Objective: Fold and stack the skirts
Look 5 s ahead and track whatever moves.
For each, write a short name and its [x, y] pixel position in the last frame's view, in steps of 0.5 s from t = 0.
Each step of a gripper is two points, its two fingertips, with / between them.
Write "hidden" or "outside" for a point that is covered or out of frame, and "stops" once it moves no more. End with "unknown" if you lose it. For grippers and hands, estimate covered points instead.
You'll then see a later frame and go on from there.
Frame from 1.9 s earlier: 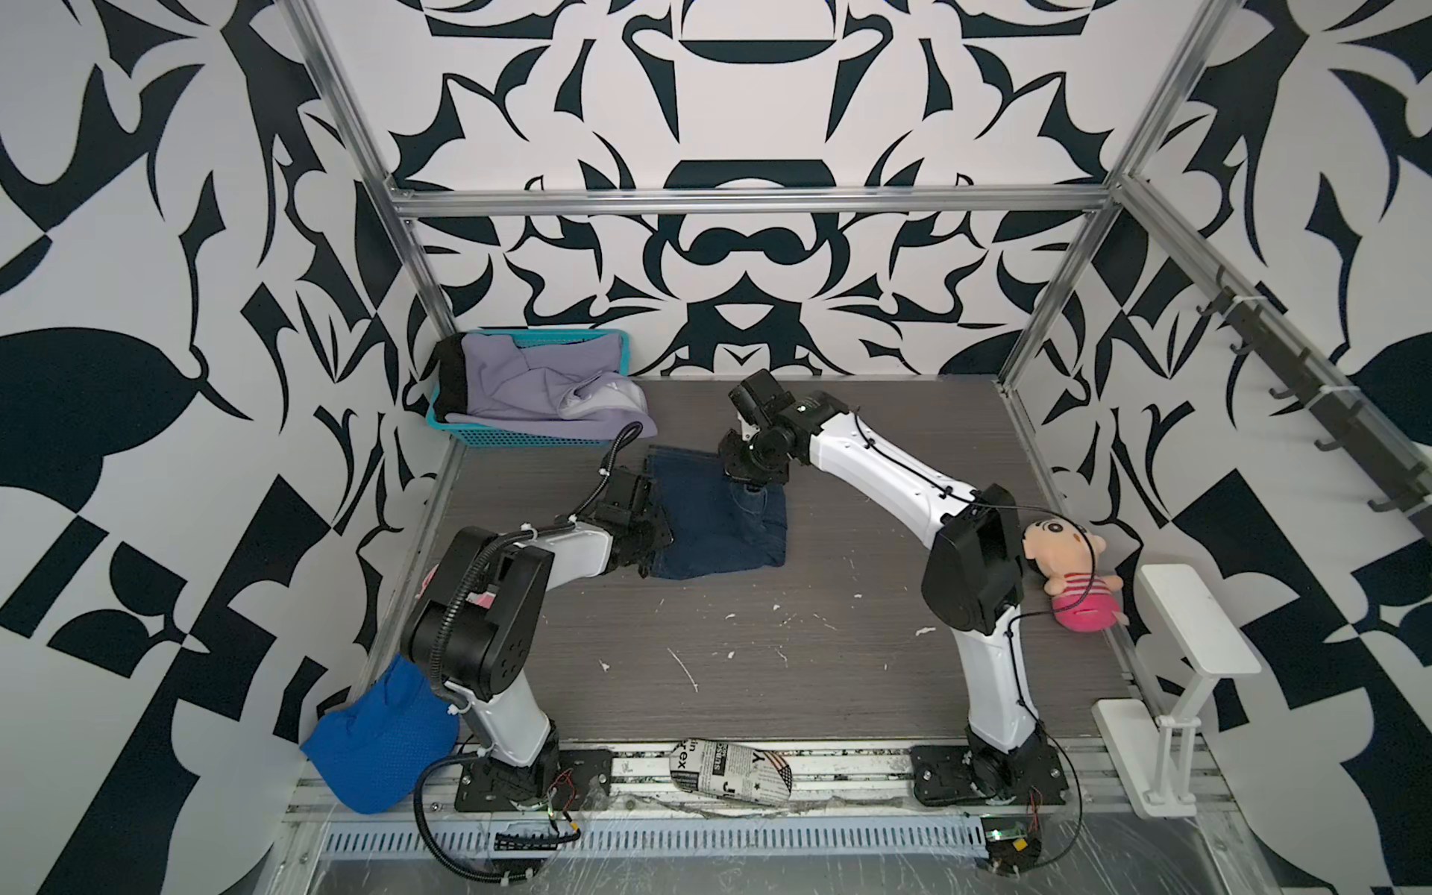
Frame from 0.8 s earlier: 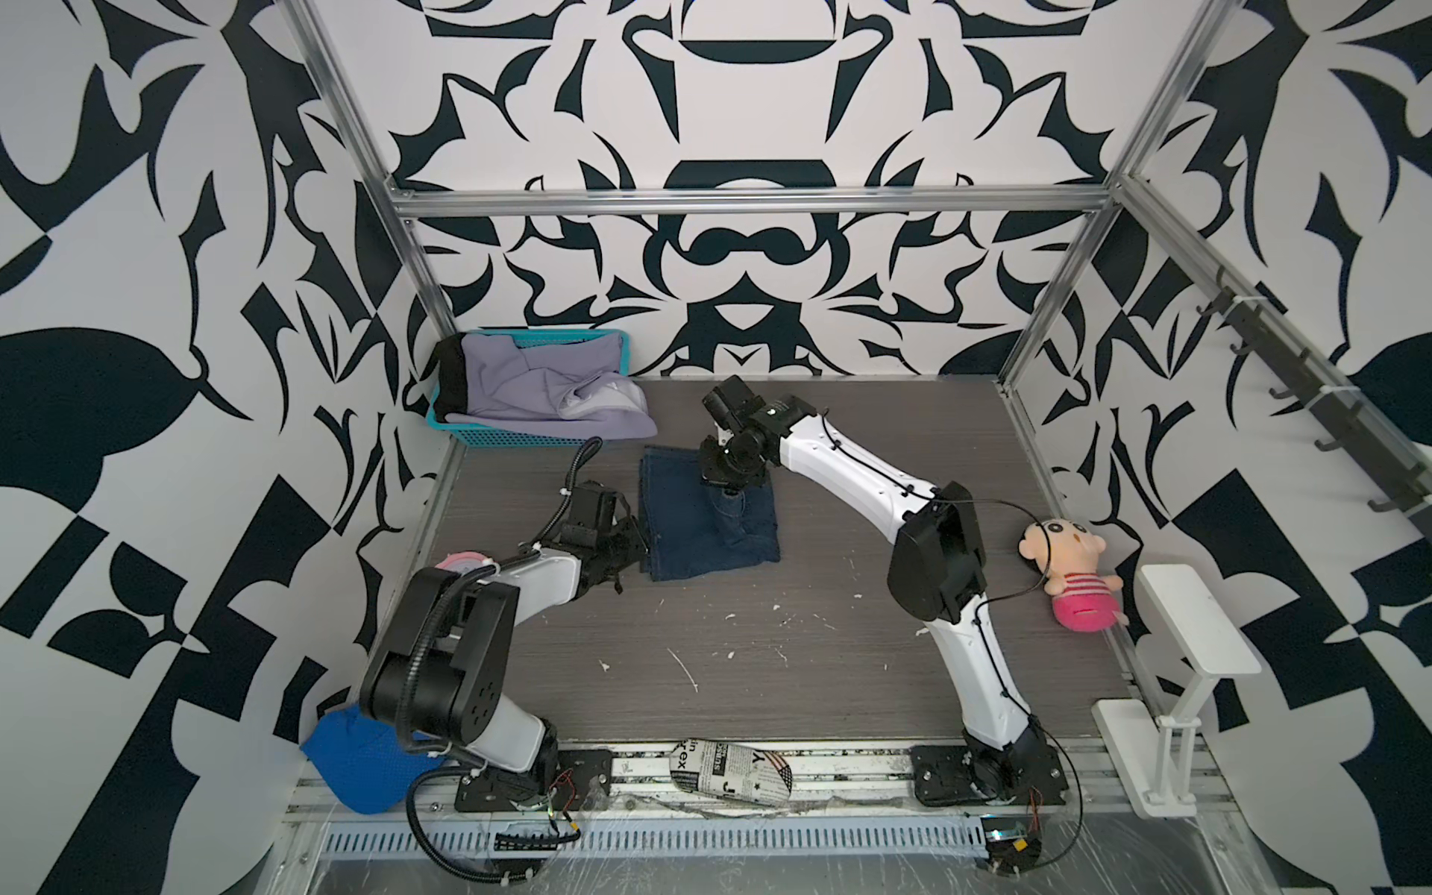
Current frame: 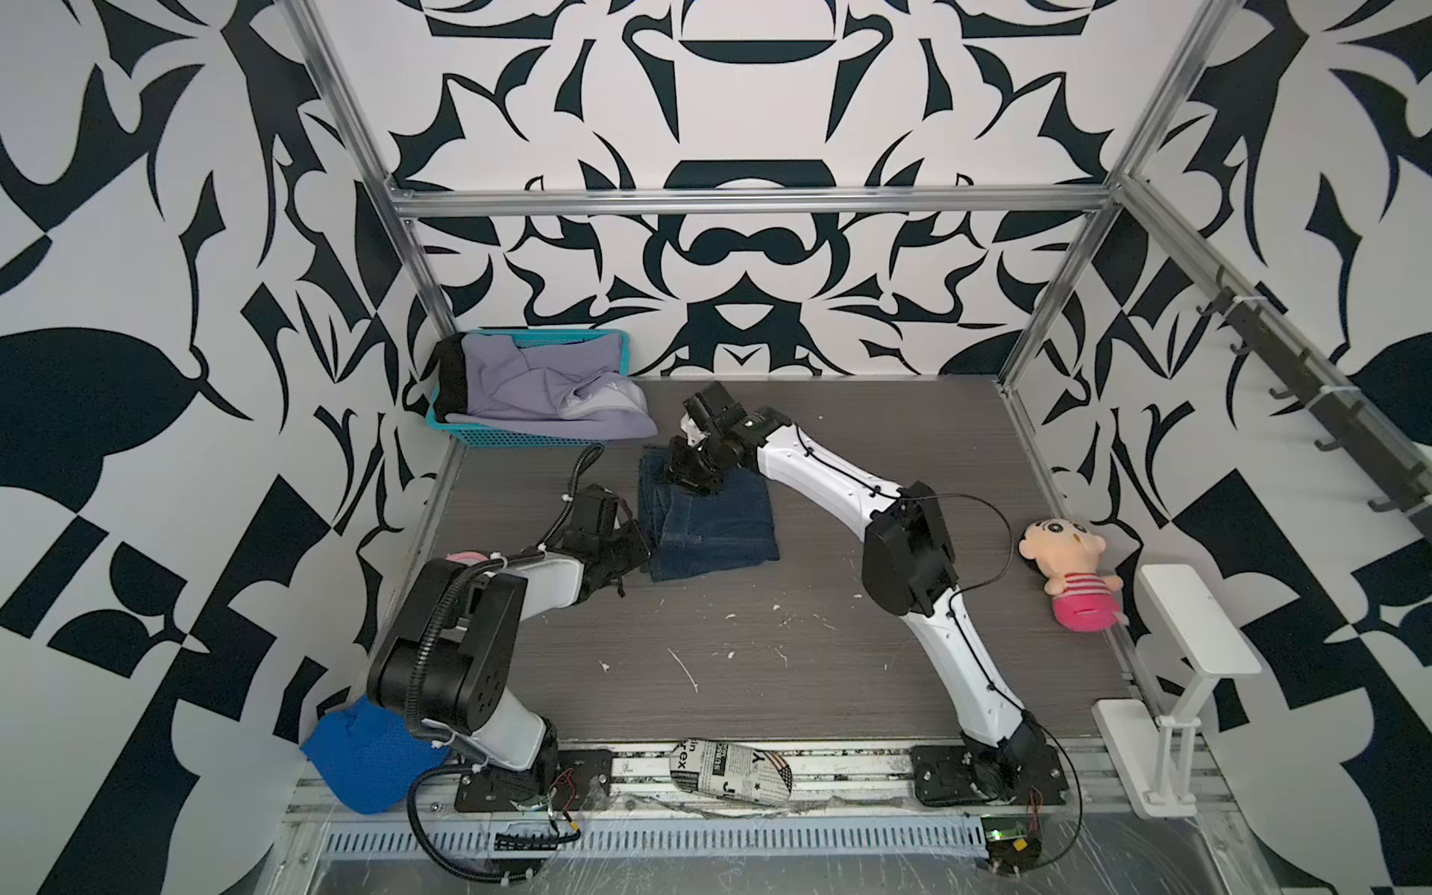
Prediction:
left gripper: [651, 537]/[644, 562] [656, 519]/[649, 549] [683, 522]/[671, 549] [678, 538]/[664, 561] [681, 509]/[669, 533] [688, 483]/[677, 505] [690, 481]/[679, 503] [680, 481]/[672, 503] [663, 481]/[656, 503] [682, 472]/[675, 500] [675, 488]/[667, 517]
right gripper: [673, 477]/[682, 486] [696, 473]/[718, 490] [750, 508]/[773, 523] [749, 521]/[772, 535] [747, 495]/[769, 511] [747, 474]/[767, 490] [747, 476]/[765, 490] [752, 479]/[763, 490] [754, 481]/[765, 492] [752, 485]/[771, 499] [754, 485]/[777, 501]

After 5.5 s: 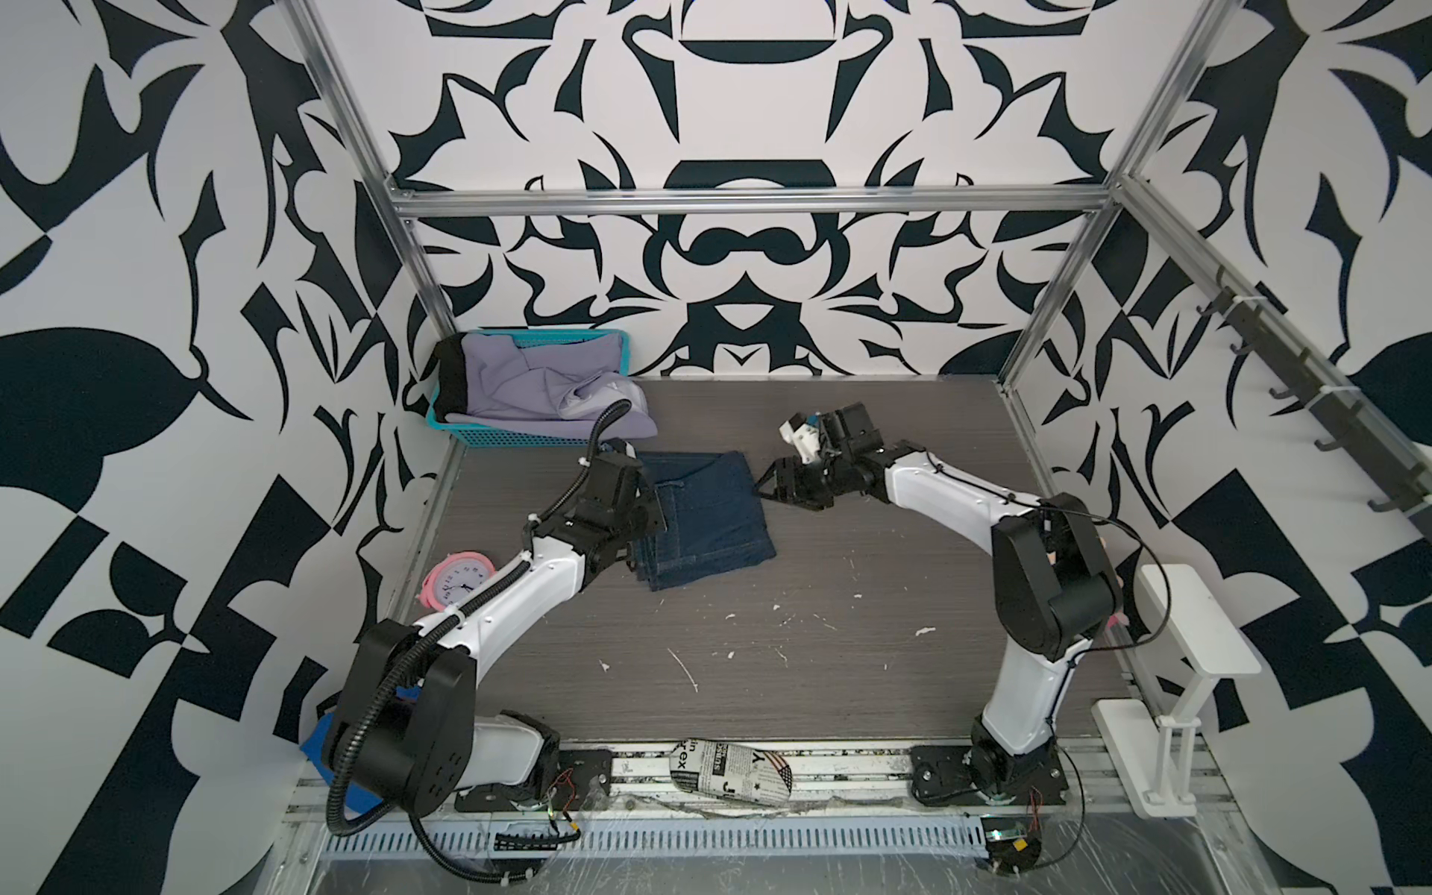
blue denim skirt: [700, 517] [700, 517] [698, 517] [724, 497] [827, 440] [902, 410] [933, 407] [939, 407] stops
left gripper: [660, 510]/[651, 539] [669, 543]/[656, 568] [667, 548]/[656, 568] [644, 515]/[645, 544] [627, 500]/[636, 536] [628, 505]/[636, 542] [631, 503]/[638, 544] [634, 501]/[641, 542] [637, 499]/[644, 540] stops
right gripper: [756, 483]/[783, 501] [756, 491]/[780, 511] [741, 497]/[763, 517] [767, 476]/[776, 483] [858, 414]/[865, 422] [927, 389]/[934, 398] [958, 396]/[964, 405] [965, 395]/[971, 404] [972, 394]/[979, 403] stops

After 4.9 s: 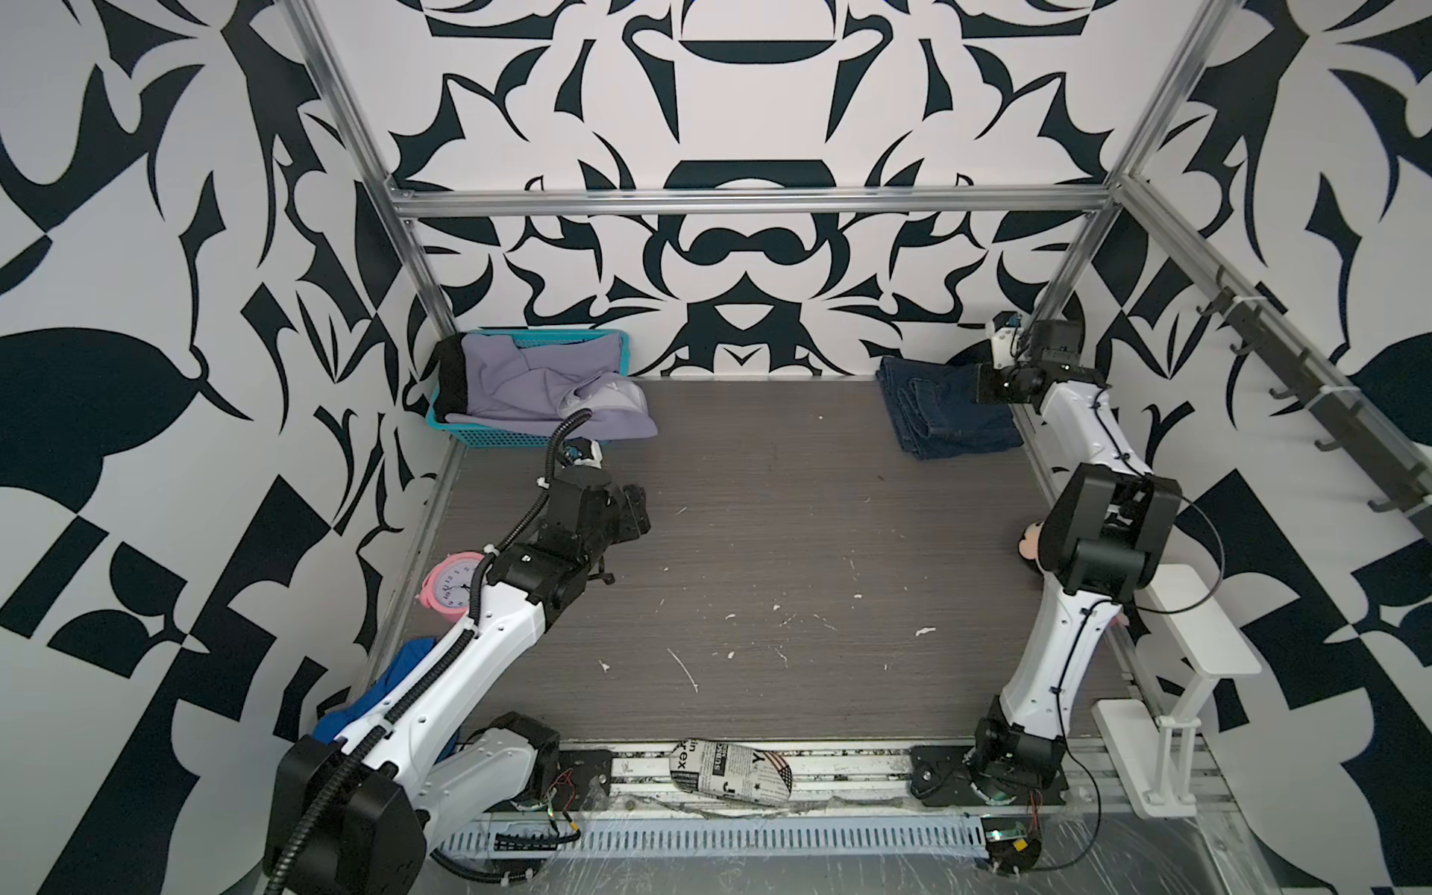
lavender skirt: [550, 389] [550, 389] [550, 389] [550, 389] [550, 389] [551, 389] [553, 387] [559, 378] [586, 333] [654, 408] [723, 482]
left gripper: [642, 490]/[647, 530] [649, 492]/[653, 533] [658, 461]/[662, 503] [614, 384]/[624, 418] [597, 389]/[603, 417] [594, 394]/[596, 414] [588, 383]/[591, 392] [575, 329]/[577, 338] [620, 264]/[620, 275] [665, 343]/[660, 368] [709, 423]/[701, 460]
right gripper: [978, 374]/[980, 401] [951, 421]/[962, 443] [938, 392]/[949, 416] [793, 409]/[812, 440] [776, 461]/[801, 493] [774, 461]/[801, 494] [774, 461]/[801, 494] [772, 461]/[801, 494] [763, 441]/[797, 474] [805, 445]/[832, 480] [846, 449]/[868, 487]

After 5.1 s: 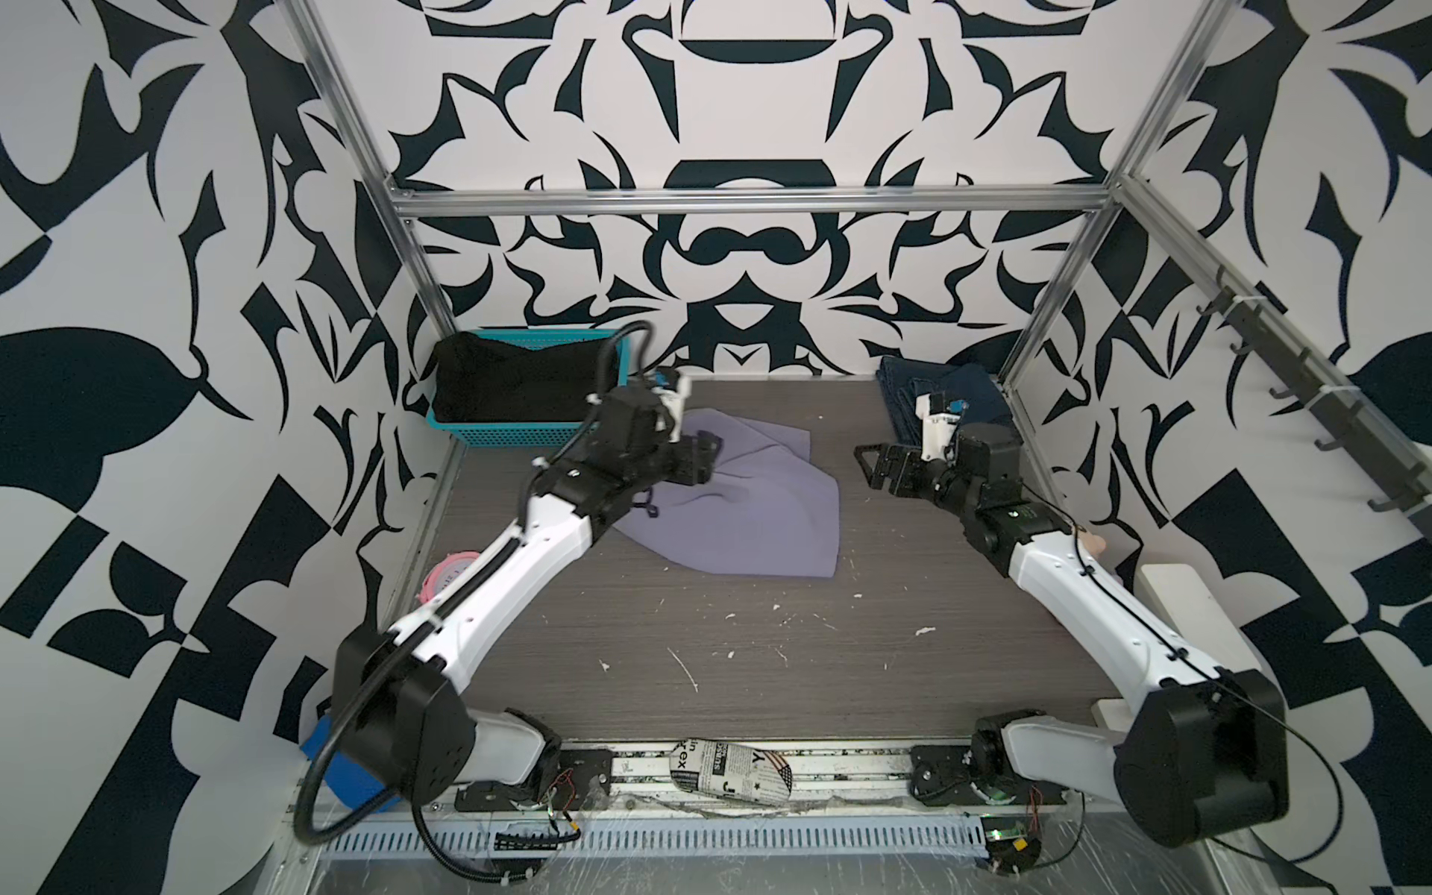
lavender skirt: [736, 497] [733, 497] [731, 497] [729, 497] [729, 497] [729, 497] [732, 485] [745, 501] [753, 523] [749, 459] [765, 378]
left gripper: [718, 439]/[709, 479] [662, 468]/[662, 507] [629, 483]/[633, 520] [629, 477]/[631, 512] [633, 474]/[635, 506] [629, 492]/[629, 503] [607, 456]/[607, 465] [581, 437]/[581, 446] [588, 424]/[588, 434] [619, 368]/[619, 379] [634, 354]/[635, 372]
right gripper: [855, 450]/[875, 488] [837, 525]/[860, 551] [823, 568]/[847, 585] [817, 562]/[839, 577] [814, 553]/[826, 562] [817, 555]/[823, 562] [849, 488]/[855, 497] [899, 430]/[904, 439] [911, 414]/[915, 422] [876, 353]/[881, 362] [891, 336]/[903, 350]

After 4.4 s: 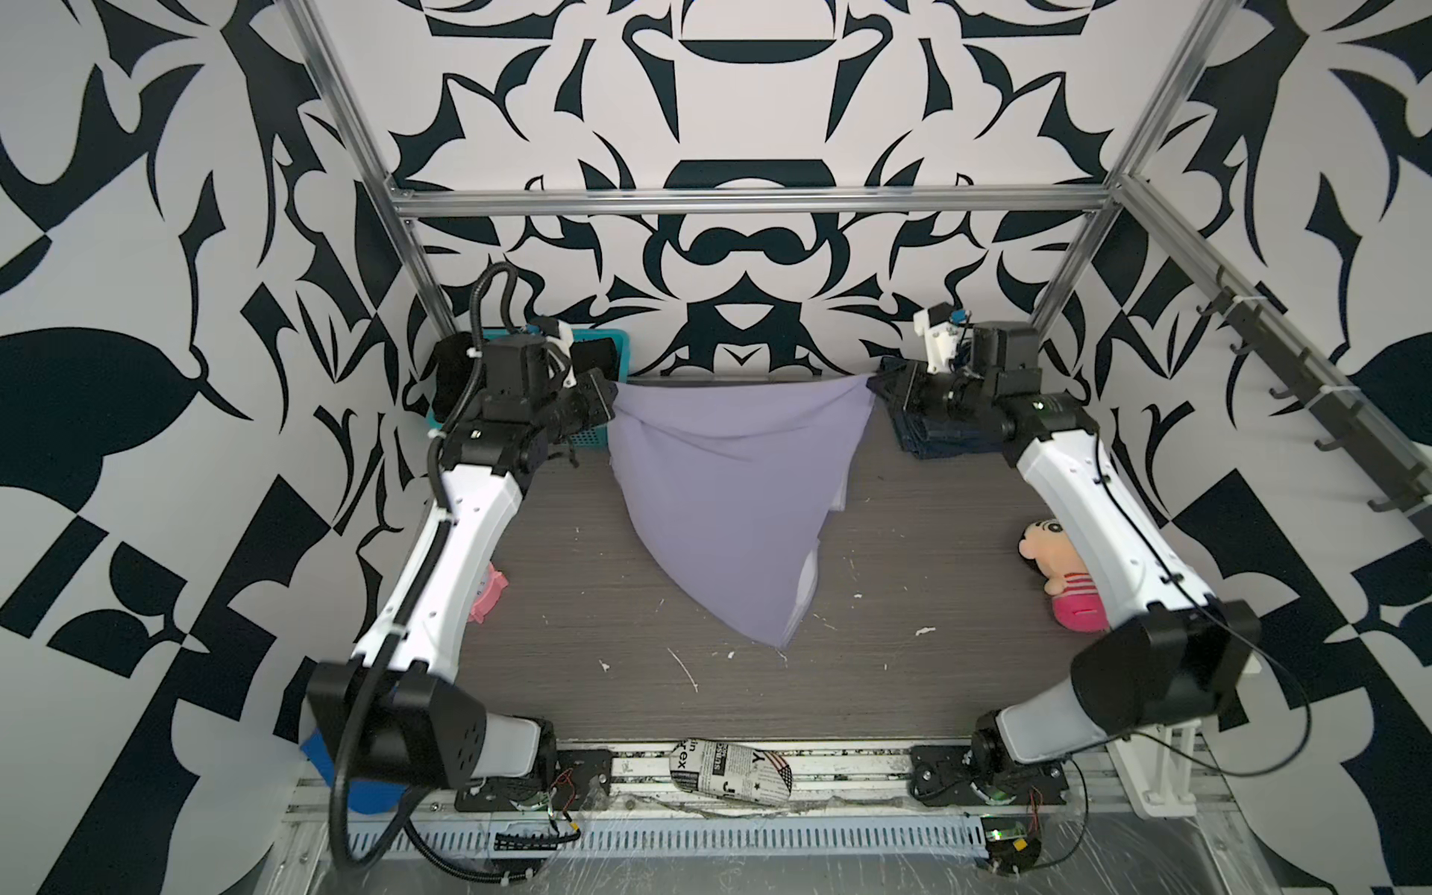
lavender skirt: [741, 494] [772, 355] [737, 469] [729, 492] [729, 492] [729, 492] [729, 492] [727, 489] [725, 483] [716, 503] [714, 506]
left gripper: [613, 389]/[613, 401] [637, 319]/[638, 333] [619, 493]/[625, 527] [624, 519]/[631, 548] [629, 535]/[635, 555] [612, 531]/[615, 555] [618, 545]/[620, 557] [616, 544]/[619, 553] [609, 533]/[611, 541] [600, 530]/[602, 539] [600, 541]/[602, 550]
right gripper: [868, 380]/[873, 389] [899, 291]/[906, 303] [860, 513]/[889, 541] [844, 537]/[874, 560] [830, 559]/[864, 577] [838, 546]/[860, 564] [834, 562]/[850, 574] [832, 554]/[844, 563] [835, 535]/[841, 541] [828, 515]/[864, 539] [828, 577]/[859, 595]

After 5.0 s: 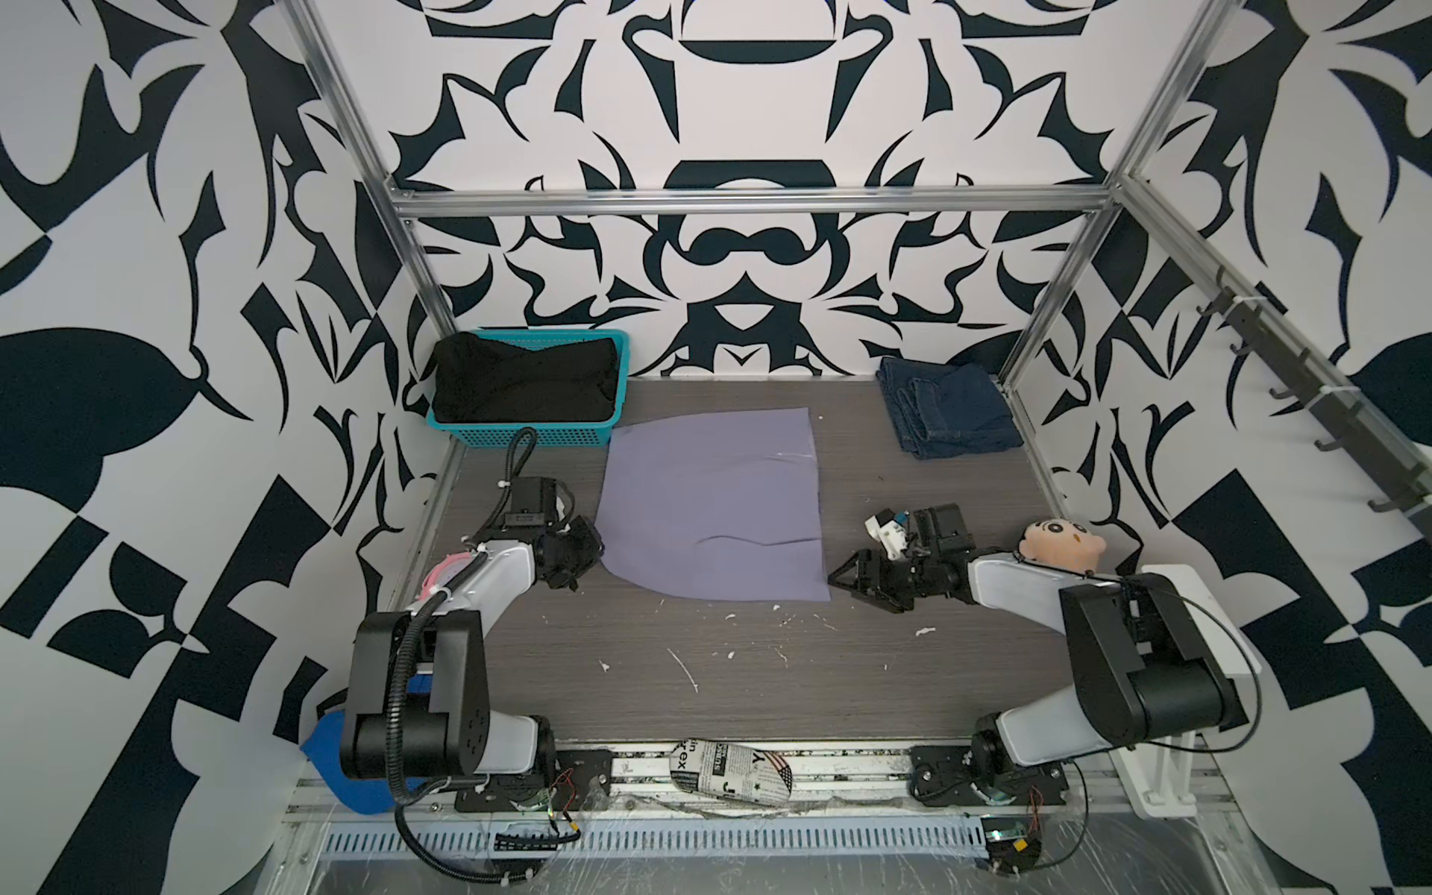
lavender skirt: [714, 506] [714, 506] [714, 501] [721, 498] [729, 494] [746, 512] [766, 541] [782, 553] stops
left gripper: [600, 541]/[602, 550] [600, 541]/[602, 550] [595, 541]/[597, 550] [586, 495]/[587, 504] [576, 449]/[577, 457] [589, 440]/[588, 449] [624, 467]/[620, 478] [643, 501]/[628, 520] [657, 521]/[635, 545] [673, 516]/[656, 538] [679, 520]/[671, 532]
right gripper: [828, 577]/[859, 595] [801, 582]/[821, 595] [810, 582]/[817, 588] [844, 524]/[849, 532] [877, 466]/[882, 475] [891, 437]/[896, 446] [864, 456]/[869, 465] [854, 467]/[859, 476] stops

